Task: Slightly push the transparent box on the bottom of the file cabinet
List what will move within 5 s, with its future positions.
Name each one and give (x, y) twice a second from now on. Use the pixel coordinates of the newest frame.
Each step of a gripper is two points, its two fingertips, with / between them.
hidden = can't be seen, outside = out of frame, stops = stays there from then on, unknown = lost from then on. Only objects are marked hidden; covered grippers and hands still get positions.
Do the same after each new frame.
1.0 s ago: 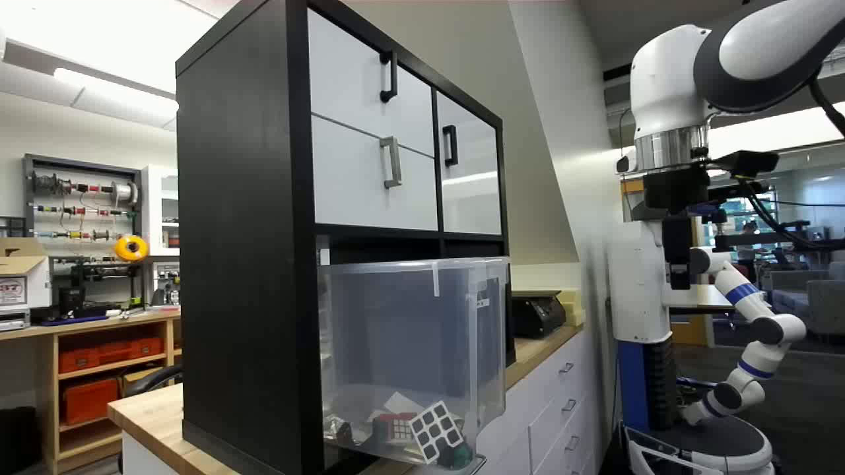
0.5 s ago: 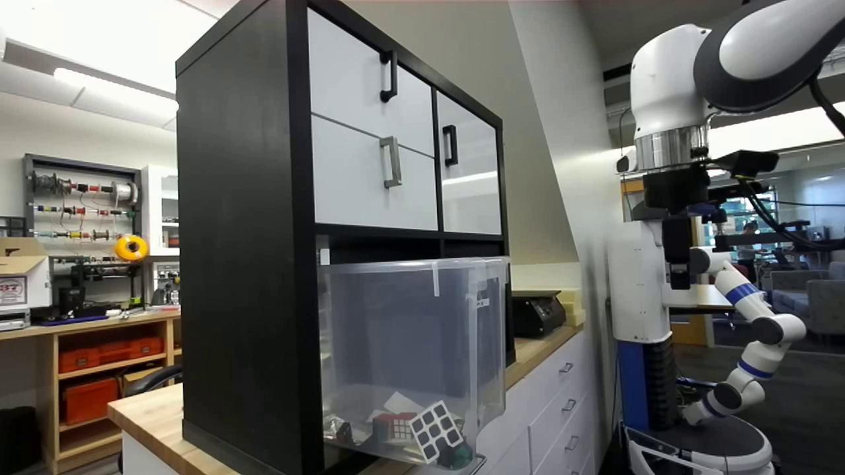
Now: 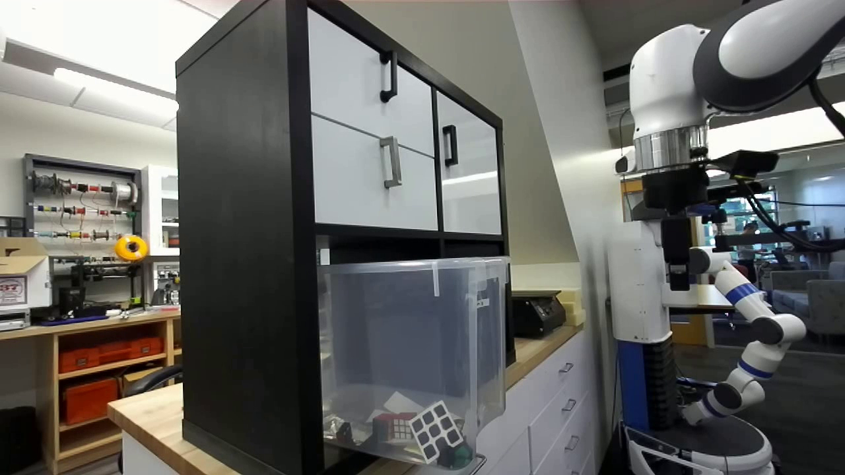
transparent plastic box: (400, 362) (400, 362) (400, 362) (400, 362) (400, 362) (400, 362) (396, 362) (385, 361) (368, 358) (351, 356) (339, 354)
gripper: (679, 275)/(679, 289) (651, 285)/(647, 297) (602, 295)/(595, 307) (563, 313)/(556, 324) (532, 322)/(523, 334) (502, 328)/(493, 341) (478, 330)/(468, 343) (466, 330)/(454, 344) (441, 330)/(426, 344) (417, 330)/(400, 344) (401, 328)/(383, 342)

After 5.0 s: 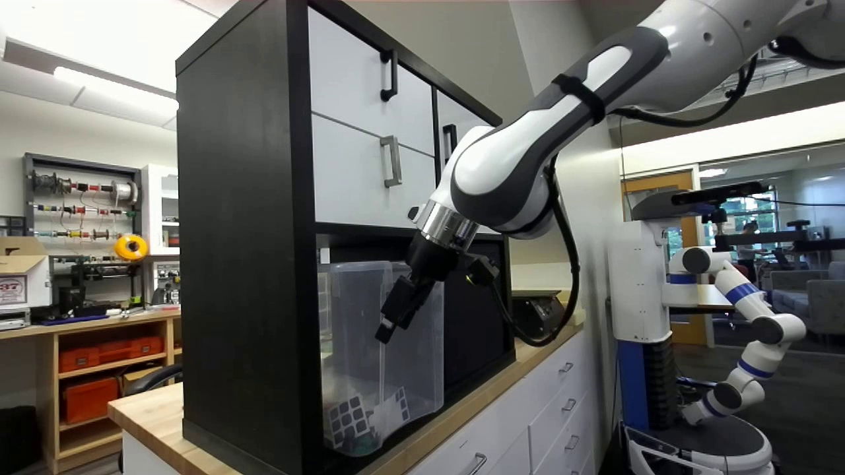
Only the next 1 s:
gripper: (401, 328)/(383, 342) (403, 330)/(385, 343) (445, 330)/(431, 344)

